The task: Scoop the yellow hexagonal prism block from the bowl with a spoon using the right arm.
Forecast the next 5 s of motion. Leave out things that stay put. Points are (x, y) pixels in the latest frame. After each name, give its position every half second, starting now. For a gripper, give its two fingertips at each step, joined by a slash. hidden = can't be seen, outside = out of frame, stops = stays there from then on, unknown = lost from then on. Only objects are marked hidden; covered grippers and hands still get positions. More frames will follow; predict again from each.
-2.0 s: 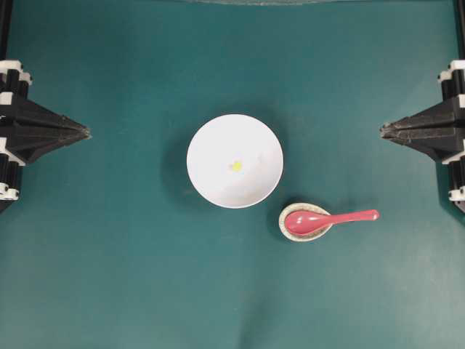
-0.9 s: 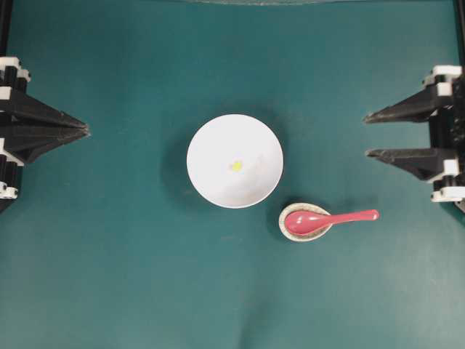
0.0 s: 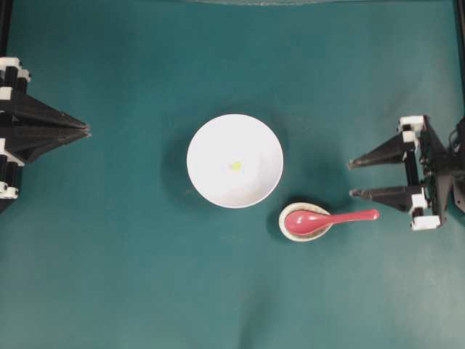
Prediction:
red spoon: (324, 221) (324, 221) (324, 221) (324, 221) (324, 221) (324, 221) (323, 221) (323, 221) (324, 217) (319, 209) (308, 188)
robot's right gripper: (361, 202)/(355, 156) (356, 219)/(350, 176) (347, 235)/(341, 193) (349, 239)/(343, 198) (348, 240)/(342, 200) (348, 236)/(343, 203) (347, 233)/(343, 207) (346, 233)/(343, 207) (348, 230)/(345, 205) (345, 224)/(342, 197) (330, 205)/(327, 177)

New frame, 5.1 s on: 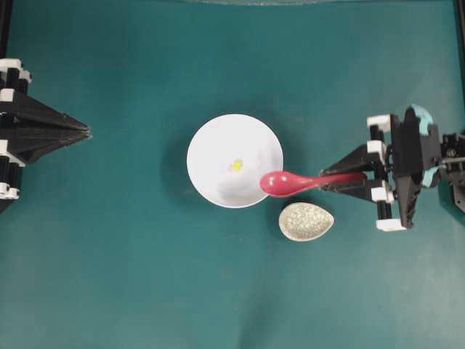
red spoon: (305, 182) (302, 159) (290, 149) (274, 149) (266, 152) (269, 157) (269, 160) (263, 163) (254, 163) (243, 158) (236, 156)
yellow hexagonal block: (238, 166) (238, 166) (238, 166) (238, 166) (238, 166) (238, 166) (238, 166) (233, 166) (225, 163) (216, 158) (209, 156)
robot's right gripper: (328, 198)/(326, 169) (324, 172)/(324, 144) (313, 156)/(313, 128) (293, 158)/(294, 132) (288, 160)/(288, 135) (289, 164)/(289, 139) (291, 167)/(291, 143) (286, 170)/(286, 146) (270, 171)/(270, 147) (259, 164)/(259, 140) (249, 160)/(250, 136)

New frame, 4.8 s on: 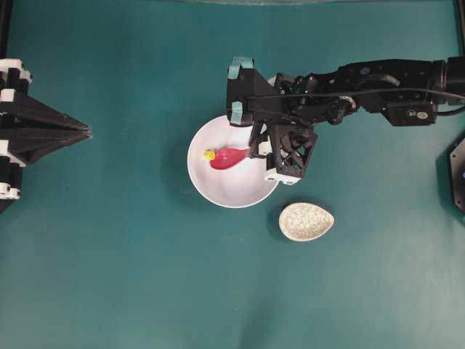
red spoon: (237, 156) (234, 156) (240, 157) (247, 159) (252, 159) (254, 156) (256, 153) (258, 149) (259, 145) (259, 144) (255, 142)
yellow hexagonal block: (209, 155) (208, 158) (214, 159) (221, 159) (226, 159) (227, 155) (227, 151) (227, 146) (232, 143) (234, 142) (229, 141)
robot's right gripper: (252, 161)/(252, 137) (248, 163)/(249, 138) (257, 167)/(259, 142) (263, 168)/(265, 143) (270, 171)/(272, 146) (278, 170)/(281, 145) (278, 171)/(282, 146) (278, 163)/(281, 135) (281, 158)/(284, 129) (281, 158)/(283, 129) (276, 155)/(278, 126)

